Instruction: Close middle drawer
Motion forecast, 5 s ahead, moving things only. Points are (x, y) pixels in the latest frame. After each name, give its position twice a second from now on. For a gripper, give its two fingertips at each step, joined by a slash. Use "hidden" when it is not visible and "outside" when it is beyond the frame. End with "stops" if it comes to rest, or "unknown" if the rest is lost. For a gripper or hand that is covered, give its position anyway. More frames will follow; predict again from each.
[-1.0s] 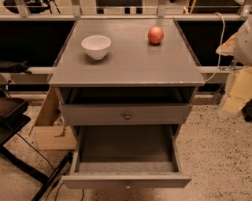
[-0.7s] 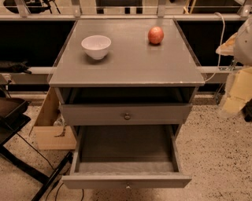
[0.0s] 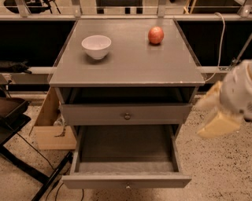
grey wooden drawer: (127, 155) (127, 155) (127, 155) (127, 155) (127, 155) (127, 155) (127, 155) (127, 154) (128, 152) (127, 147) (127, 144)
robot gripper: (196, 106)/(198, 133) (176, 141)/(176, 152) (159, 183)/(159, 187) (157, 199)/(157, 199) outside outside (142, 198)/(142, 199) (135, 189)/(134, 192) (132, 188)/(132, 190) (130, 182)/(129, 185) (129, 180)/(129, 183)

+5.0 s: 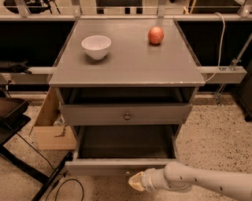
grey wooden drawer: (127, 144) (127, 141) (127, 138) (127, 134) (127, 131) (127, 129) (127, 129) (127, 128) (127, 125) stops
robot gripper: (129, 180)/(129, 183) (130, 170)/(130, 173) (131, 163)/(131, 165) (134, 157)/(133, 159) (136, 151)/(135, 154) (137, 149)/(136, 151) (137, 149)/(136, 151) (141, 144)/(132, 159) (146, 139)/(131, 166) (142, 144)/(132, 160) (140, 158)/(136, 165)

